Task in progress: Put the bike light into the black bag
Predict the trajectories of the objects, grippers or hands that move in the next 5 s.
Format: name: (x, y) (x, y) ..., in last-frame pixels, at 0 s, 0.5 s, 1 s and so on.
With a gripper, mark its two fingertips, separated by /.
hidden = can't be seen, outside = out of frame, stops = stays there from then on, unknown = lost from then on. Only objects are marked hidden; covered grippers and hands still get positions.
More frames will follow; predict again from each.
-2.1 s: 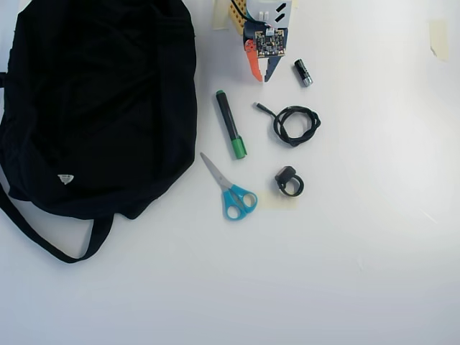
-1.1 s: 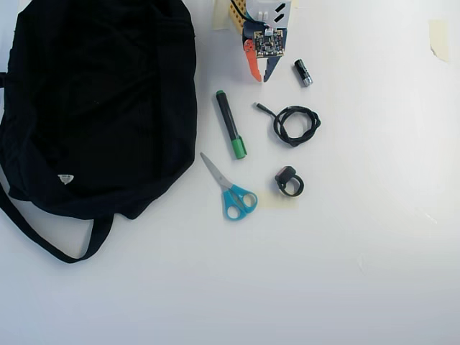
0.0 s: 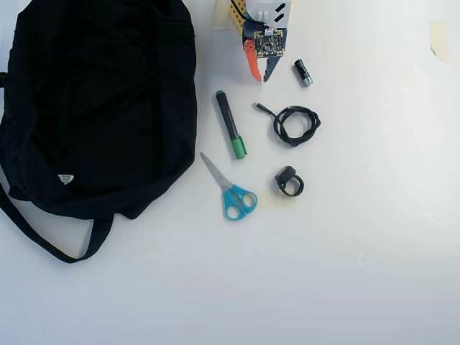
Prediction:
gripper: (266, 85)/(266, 85) (266, 85)/(266, 85) (267, 92)/(267, 92) (277, 125)/(277, 125) (289, 164)/(289, 164) (296, 195)/(296, 195) (289, 202)/(289, 202) (288, 202)/(288, 202) (281, 194)/(281, 194) (274, 165)/(274, 165) (275, 136)/(275, 136)

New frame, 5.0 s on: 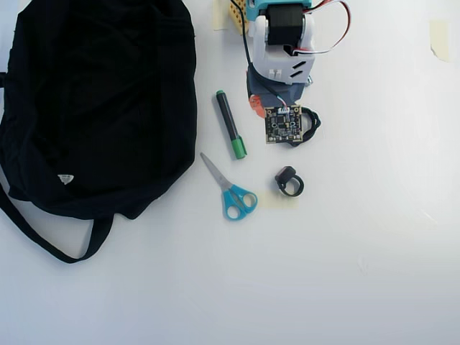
gripper: (276, 135)/(276, 136) (286, 129)/(286, 129) (288, 128)/(288, 128) (288, 128)/(288, 128) (290, 146)/(290, 146) (306, 169)/(306, 169) (321, 180)/(321, 180) (318, 182)/(318, 182) (320, 191)/(320, 192) (317, 191)/(316, 193) (315, 189)/(312, 198)

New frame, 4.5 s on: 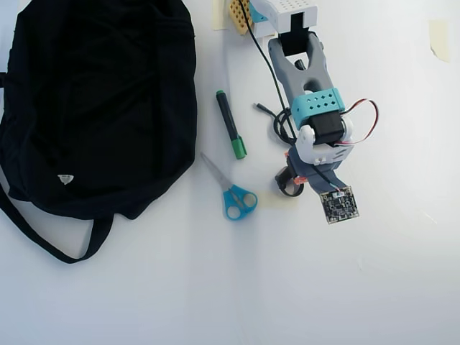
black bike light with strap: (289, 181) (287, 179) (285, 178) (284, 177) (284, 177) (284, 177) (285, 176) (287, 173) (287, 171) (292, 167) (298, 162)
gripper: (317, 191)/(316, 193) (315, 189)/(312, 198) (314, 188)/(311, 198) (312, 185)/(308, 195) (310, 183)/(307, 193) (310, 183)/(307, 193) (308, 183)/(305, 191) (309, 182)/(309, 182) (310, 181)/(310, 181) (314, 170)/(314, 170) (319, 171)/(319, 171)

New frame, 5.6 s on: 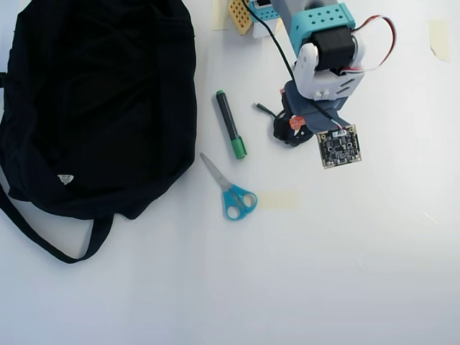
black bike light with strap: (290, 131) (254, 112) (219, 93) (181, 75) (133, 65) (94, 57) (92, 62) (90, 68) stops
gripper: (311, 143)/(311, 143) (292, 117)/(292, 117) (236, 116)/(236, 116) (195, 106)/(195, 106) (150, 87)/(150, 87) (86, 85)/(86, 85) (99, 87)/(90, 85) (105, 79)/(89, 75) (228, 93)/(228, 93) (253, 95)/(253, 95) (260, 90)/(260, 90)

